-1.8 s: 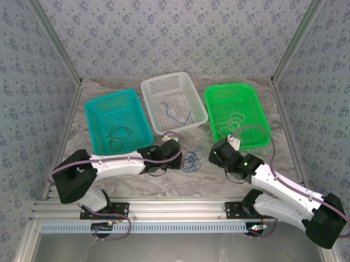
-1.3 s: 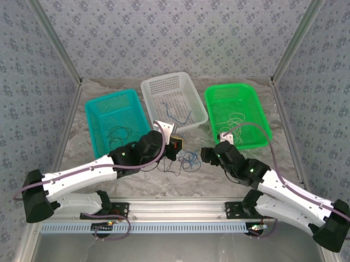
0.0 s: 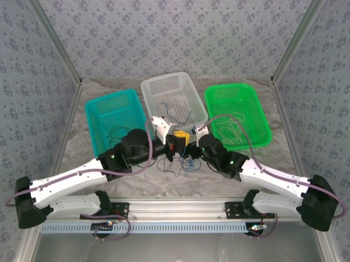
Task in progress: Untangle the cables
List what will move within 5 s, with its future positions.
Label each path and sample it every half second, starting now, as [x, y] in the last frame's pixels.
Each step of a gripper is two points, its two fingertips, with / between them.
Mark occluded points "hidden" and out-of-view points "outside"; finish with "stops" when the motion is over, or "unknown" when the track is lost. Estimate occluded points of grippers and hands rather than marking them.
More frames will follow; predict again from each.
light blue cable: [189, 160] [177, 155] [165, 149] [170, 148] [175, 146] [175, 146] [175, 145] [175, 144] [172, 130] [172, 123] [174, 119]
light blue cable: [190, 158] [181, 159] [173, 159] [177, 158] [180, 157] [180, 157] [180, 157] [180, 157] [183, 153] [183, 150] [188, 149]
robot's left gripper: [189, 136]/[189, 136] [175, 129]/[175, 129] [156, 123]/[156, 123] [162, 123]/[162, 123] [168, 121]/[168, 121] [164, 113]/[164, 113] [165, 114]/[165, 114] [168, 114]/[168, 114] [165, 105]/[165, 105] [159, 98]/[159, 98] [160, 91]/[160, 91]
robot's right gripper: [180, 143]/[197, 138] [194, 141]/[206, 140] [205, 141]/[216, 141] [199, 140]/[214, 138] [182, 156]/[197, 148] [196, 148]/[212, 142] [173, 154]/[189, 143] [162, 144]/[177, 134] [170, 151]/[180, 145] [178, 159]/[189, 154] [182, 152]/[200, 148]

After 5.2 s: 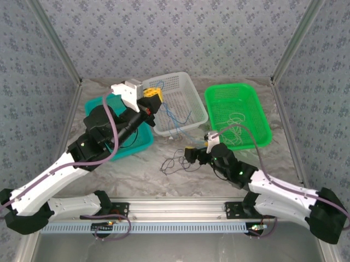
light blue cable: [174, 118] [180, 118] [180, 112] [176, 102] [173, 96] [171, 103] stops
robot's left gripper: [160, 90]/[160, 90] [170, 97]/[170, 97] [170, 103]/[170, 103] [154, 70]/[154, 70] [167, 75]/[167, 75] [163, 90]/[175, 90] [162, 99]/[177, 101] [164, 125]/[178, 129] [177, 145]/[186, 148] [182, 153]/[187, 155] [185, 149]/[185, 149]
robot's right gripper: [187, 147]/[204, 143] [191, 138]/[209, 135] [191, 137]/[207, 132] [197, 142]/[215, 139] [200, 146]/[218, 144] [198, 151]/[213, 150] [196, 152]/[211, 151] [198, 151]/[213, 150] [202, 150]/[217, 150] [206, 150]/[221, 150] [207, 150]/[222, 151]

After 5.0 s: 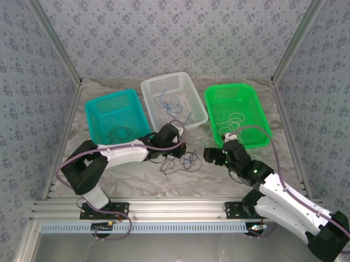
light blue cable: [192, 152] [191, 148] [183, 125] [175, 114] [176, 109] [178, 112] stops
dark blue cable: [188, 160] [188, 160] [188, 160] [188, 160] [188, 160] [188, 160] [188, 160] [188, 160] [189, 156] [190, 150] [190, 150]
robot's left gripper: [185, 149]/[185, 149] [187, 141]/[187, 141] [183, 131]/[183, 131] [173, 112]/[173, 112] [167, 101]/[168, 101] [158, 105]/[173, 107] [154, 120]/[171, 123] [148, 126]/[165, 129] [144, 132]/[162, 136] [160, 146]/[172, 152] [172, 147]/[182, 151]
robot's right gripper: [207, 150]/[222, 151] [204, 150]/[220, 150] [201, 144]/[219, 145] [194, 148]/[211, 147] [194, 151]/[210, 151] [193, 154]/[207, 153] [191, 160]/[204, 158] [192, 160]/[197, 158] [191, 152]/[192, 152] [194, 148]/[196, 148] [194, 148]/[196, 148]

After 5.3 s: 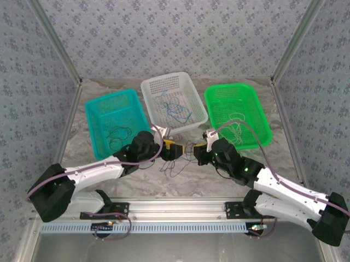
dark blue cable: [190, 150] [189, 150] [189, 146] [188, 143] [184, 143] [185, 141] [185, 140] [185, 139] [182, 135] [175, 131] [153, 120]
robot's left gripper: [175, 144]/[184, 147] [181, 147]/[182, 147] [178, 140]/[178, 140] [179, 135]/[179, 135] [178, 134]/[178, 134] [178, 132]/[178, 132] [181, 132]/[181, 132] [181, 131]/[181, 131] [172, 121]/[172, 121] [152, 112]/[152, 112] [149, 109]/[149, 109]
robot's right gripper: [194, 147]/[195, 147] [194, 148]/[196, 147] [192, 154]/[207, 150] [185, 154]/[201, 148] [182, 153]/[196, 148] [184, 149]/[199, 141] [179, 141]/[190, 133] [178, 133]/[184, 128] [184, 144]/[186, 143] [191, 153]/[195, 151] [195, 158]/[207, 150]

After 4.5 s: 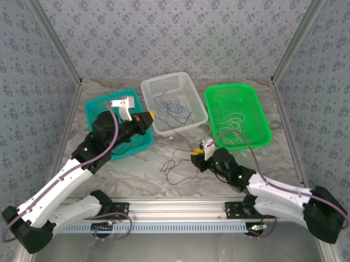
dark blue cable: [175, 131] [153, 120] [156, 126] [168, 129] [162, 129] [170, 125] [167, 128] [166, 127] [167, 126] [167, 125] [169, 128]
robot's left gripper: [153, 113]/[153, 113] [149, 109]/[149, 109] [152, 108]/[152, 108] [157, 109]/[157, 109] [159, 109]/[159, 109] [159, 109]/[159, 109] [159, 109]/[159, 109] [156, 108]/[156, 108] [156, 107]/[156, 107] [157, 106]/[157, 106] [138, 108]/[138, 108]
robot's right gripper: [191, 153]/[195, 151] [195, 158]/[207, 150] [187, 149]/[203, 141] [175, 137]/[187, 133] [173, 137]/[183, 134] [169, 135]/[177, 133] [171, 133]/[171, 133] [170, 132]/[174, 131] [169, 134]/[175, 132] [166, 135]/[170, 133] [177, 137]/[178, 137]

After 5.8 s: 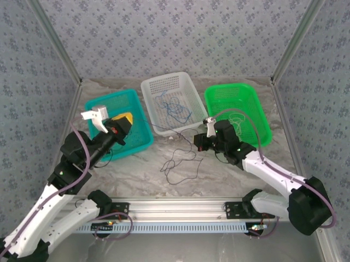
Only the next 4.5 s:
dark blue cable: [172, 132] [160, 126] [144, 120] [152, 120] [158, 119] [161, 118] [163, 119] [160, 123] [158, 127] [157, 130]
robot's left gripper: [131, 114]/[131, 114] [139, 108]/[139, 108] [141, 106]/[141, 106] [147, 105]/[147, 105] [153, 103]/[153, 103] [153, 102]/[153, 102] [151, 100]/[151, 100] [151, 101]/[151, 101] [145, 104]/[145, 104] [143, 115]/[143, 115]
robot's right gripper: [193, 138]/[194, 138] [185, 142]/[192, 141] [184, 140]/[195, 138] [176, 146]/[187, 144] [174, 146]/[184, 145] [172, 146]/[180, 144] [173, 141]/[184, 139] [168, 126]/[177, 123] [164, 128]/[170, 125] [177, 139]/[187, 136]

